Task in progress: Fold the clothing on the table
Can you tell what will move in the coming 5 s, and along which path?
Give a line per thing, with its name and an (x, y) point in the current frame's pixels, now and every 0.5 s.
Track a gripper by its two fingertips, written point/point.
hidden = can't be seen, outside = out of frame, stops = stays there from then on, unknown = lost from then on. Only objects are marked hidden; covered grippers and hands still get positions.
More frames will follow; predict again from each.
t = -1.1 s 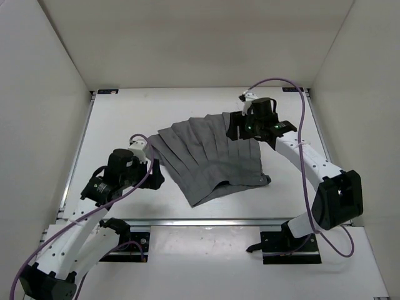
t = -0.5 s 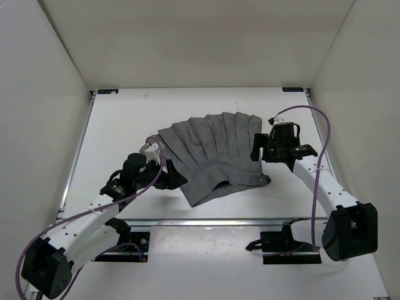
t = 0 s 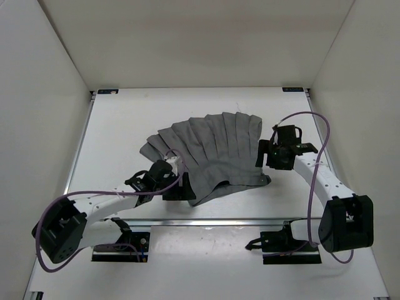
grey pleated skirt: (209, 156) (211, 154) (205, 154) (204, 154) (204, 154) (203, 154) (202, 152) (199, 131) (197, 99) (198, 144) (200, 163)
left gripper: (187, 173)/(196, 198) (195, 176)/(199, 200) (174, 189)/(178, 196) (171, 174)/(180, 195) (174, 190)/(178, 197) (171, 192)/(175, 197) (169, 185)/(172, 189) (166, 114)/(168, 117) (157, 112)/(159, 115) (162, 173)/(164, 176) (163, 183)/(165, 186)
right gripper: (256, 166)/(273, 168) (257, 171)/(273, 173) (256, 172)/(273, 174) (253, 174)/(270, 175) (254, 179)/(269, 181) (251, 184)/(260, 186) (247, 181)/(249, 183) (233, 113)/(236, 116) (240, 109)/(242, 112) (242, 168)/(245, 171) (245, 181)/(247, 184)

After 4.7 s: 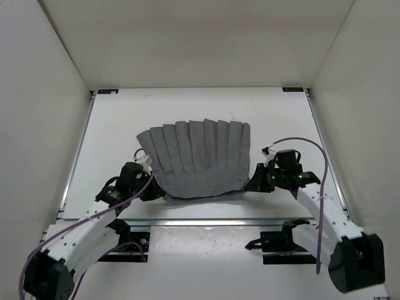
grey pleated skirt: (199, 159) (201, 164) (203, 169) (206, 170) (207, 169) (207, 169) (208, 167) (196, 164) (184, 165) (178, 167) (178, 166)
left gripper: (163, 192)/(166, 195) (162, 179)/(165, 182) (162, 166)/(164, 169) (155, 142)/(163, 154) (151, 148)/(163, 168) (153, 170)/(162, 188) (157, 180)/(162, 189) (162, 184)/(164, 189) (161, 184)/(164, 189) (160, 184)/(162, 189) (150, 178)/(158, 185)
right gripper: (244, 187)/(246, 191) (245, 177)/(247, 180) (245, 167)/(248, 170) (247, 158)/(255, 162) (251, 171)/(266, 177) (253, 188)/(264, 192) (255, 185)/(259, 187) (216, 159)/(219, 161) (182, 166)/(185, 168) (167, 182)/(170, 184) (167, 179)/(179, 180)

